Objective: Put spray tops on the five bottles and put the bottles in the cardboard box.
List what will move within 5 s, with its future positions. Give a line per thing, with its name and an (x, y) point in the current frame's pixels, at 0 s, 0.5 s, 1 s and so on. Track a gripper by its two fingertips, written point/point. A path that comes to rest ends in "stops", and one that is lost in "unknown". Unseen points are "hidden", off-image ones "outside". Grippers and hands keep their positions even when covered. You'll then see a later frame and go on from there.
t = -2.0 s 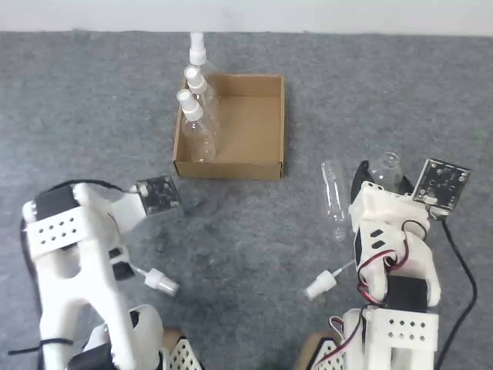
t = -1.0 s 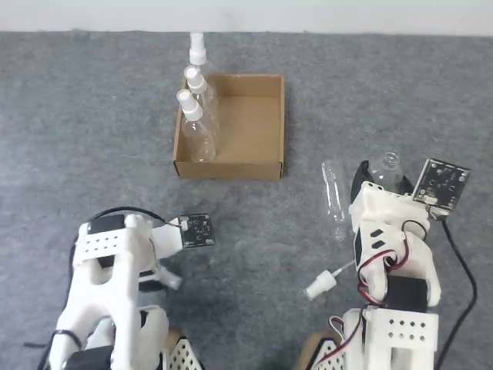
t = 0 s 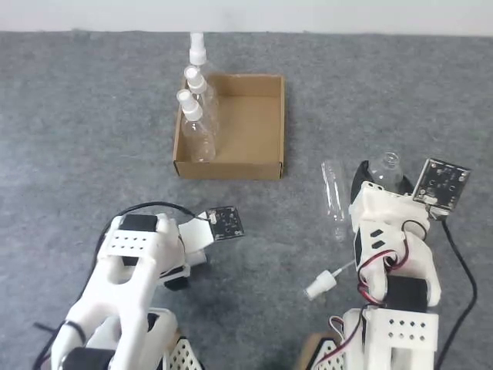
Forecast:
white spray top: (187, 259) (189, 261) (189, 261) (189, 260) (188, 257) (184, 242) (179, 219) (174, 197) (173, 177) (169, 179) (158, 184)
clear plastic bottle: (384, 177) (384, 177) (384, 177) (384, 177) (382, 177) (379, 177) (376, 178) (373, 179) (372, 180) (373, 187) (347, 192)
left gripper: (180, 244)/(189, 284) (189, 253)/(195, 275) (189, 254)/(194, 276) (189, 254)/(194, 276) (184, 253)/(193, 272) (179, 238)/(193, 253) (175, 215)/(193, 224) (172, 192)/(193, 196) (165, 179)/(188, 181) (159, 178)/(184, 181) (149, 178)/(174, 182)
right gripper: (366, 160)/(401, 171) (366, 160)/(401, 171) (366, 160)/(401, 171) (366, 160)/(401, 171) (364, 160)/(399, 171) (360, 161)/(396, 171) (357, 162)/(392, 172) (353, 163)/(389, 173) (353, 163)/(388, 173) (354, 167)/(391, 177) (325, 175)/(363, 177)

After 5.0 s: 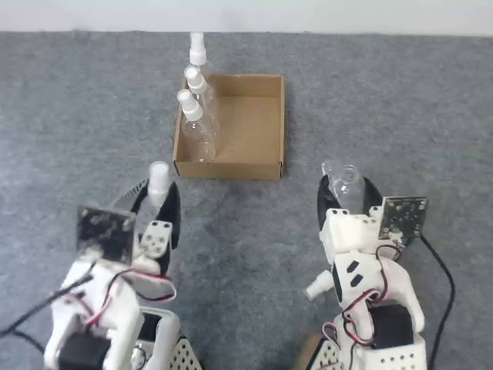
white spray top: (158, 184) (150, 172) (143, 161) (143, 154) (149, 153) (164, 154) (184, 162) (204, 172) (223, 183) (241, 212) (240, 212)
clear plastic bottle: (347, 192) (323, 200) (300, 209) (277, 217) (258, 228) (248, 234) (248, 234) (248, 234) (248, 234) (258, 230) (258, 230)
left gripper: (149, 178)/(174, 182) (139, 168)/(168, 168) (129, 159)/(163, 154) (126, 153)/(164, 146) (134, 153)/(170, 146) (152, 153)/(184, 149) (172, 159)/(204, 159) (192, 166)/(222, 170) (213, 173)/(240, 182) (231, 186)/(260, 203) (233, 187)/(257, 203)
right gripper: (325, 175)/(363, 177) (301, 187)/(337, 183) (278, 198)/(312, 190) (253, 209)/(285, 196) (234, 224)/(262, 203) (223, 230)/(249, 206) (223, 231)/(249, 206) (223, 231)/(249, 206) (223, 232)/(249, 206) (233, 230)/(258, 201) (233, 230)/(257, 200)

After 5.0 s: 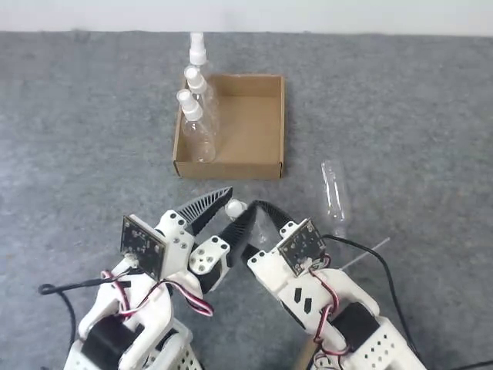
white spray top: (240, 212) (238, 209) (240, 207) (242, 206) (247, 203) (249, 201) (251, 201) (253, 199) (269, 187) (288, 176) (308, 165)
clear plastic bottle: (258, 230) (259, 229) (260, 227) (262, 224) (262, 223) (262, 224) (263, 223) (264, 222) (270, 216) (273, 204) (276, 192)
left gripper: (233, 187)/(257, 203) (236, 183)/(250, 191) (236, 182)/(251, 190) (234, 183)/(258, 197) (202, 176)/(239, 187) (201, 174)/(238, 184) (213, 175)/(244, 185) (190, 169)/(222, 176) (185, 178)/(219, 187) (195, 184)/(234, 198) (205, 190)/(249, 209)
right gripper: (233, 230)/(257, 200) (233, 229)/(258, 201) (235, 225)/(261, 199) (238, 220)/(265, 196) (239, 216)/(267, 195) (239, 216)/(267, 195) (239, 216)/(268, 195) (240, 213)/(269, 195) (249, 204)/(279, 191) (260, 188)/(293, 184) (272, 173)/(307, 177)

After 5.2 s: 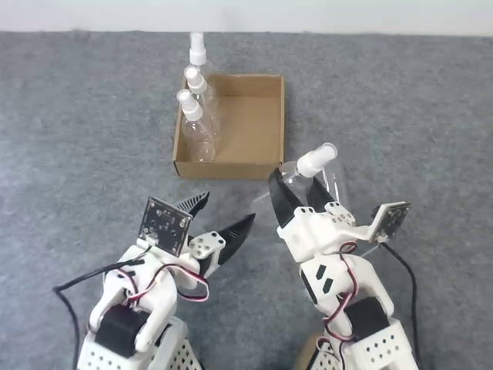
white spray top: (316, 160) (313, 163) (310, 167) (307, 168) (305, 175) (303, 206) (303, 207) (304, 206) (307, 206) (312, 206) (317, 206)
clear plastic bottle: (277, 187) (274, 187) (270, 187) (267, 190) (263, 191) (256, 180) (257, 176) (259, 176) (264, 173) (272, 168) (280, 163)
left gripper: (209, 192)/(255, 214) (209, 186)/(255, 205) (204, 178)/(250, 194) (214, 189)/(259, 210) (221, 195)/(264, 220) (211, 182)/(254, 203) (205, 181)/(247, 198) (192, 179)/(234, 190) (169, 178)/(212, 182) (145, 180)/(187, 177) (120, 182)/(162, 173)
right gripper: (277, 167)/(312, 174) (272, 168)/(309, 176) (267, 170)/(306, 178) (265, 171)/(305, 179) (262, 173)/(300, 178) (257, 177)/(283, 170) (258, 178)/(284, 172) (260, 177)/(286, 173) (263, 176)/(290, 169) (268, 174)/(298, 164) (273, 173)/(305, 159)

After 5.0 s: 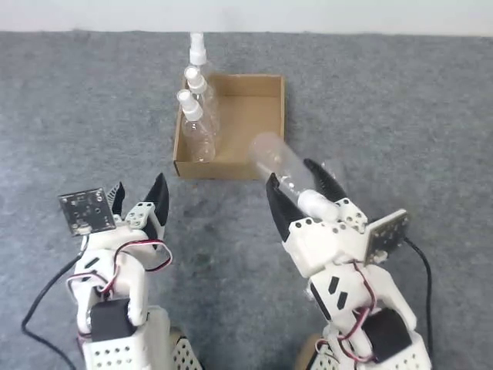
white spray top: (317, 206) (306, 175) (278, 134) (261, 99) (260, 79) (260, 68) (257, 62) (255, 58) stops
clear plastic bottle: (280, 163) (273, 146) (256, 129) (250, 112) (252, 104) hidden hidden hidden hidden hidden hidden
right gripper: (273, 173)/(305, 159) (262, 150)/(295, 138) (241, 127)/(276, 117) (231, 109)/(265, 100) (235, 100)/(269, 92) (240, 96)/(272, 88) (238, 93)/(270, 85) (237, 90)/(270, 82) (238, 91)/(271, 83) (240, 93)/(272, 85) (240, 94)/(275, 85)

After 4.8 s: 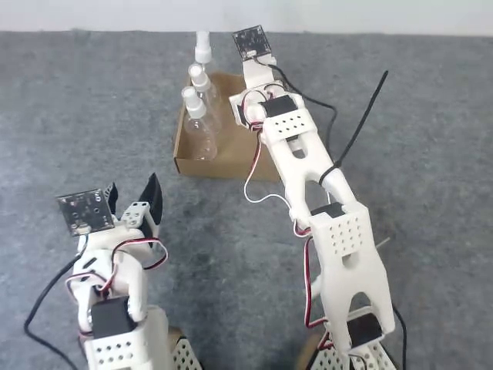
right gripper: (240, 95)/(273, 86) (240, 92)/(278, 82) (240, 92)/(278, 82) (239, 102)/(279, 92) (239, 113)/(279, 103) (238, 123)/(280, 113) (265, 144)/(307, 133) (294, 164)/(337, 155) (303, 182)/(345, 174) (313, 200)/(352, 194) (321, 198)/(349, 197)

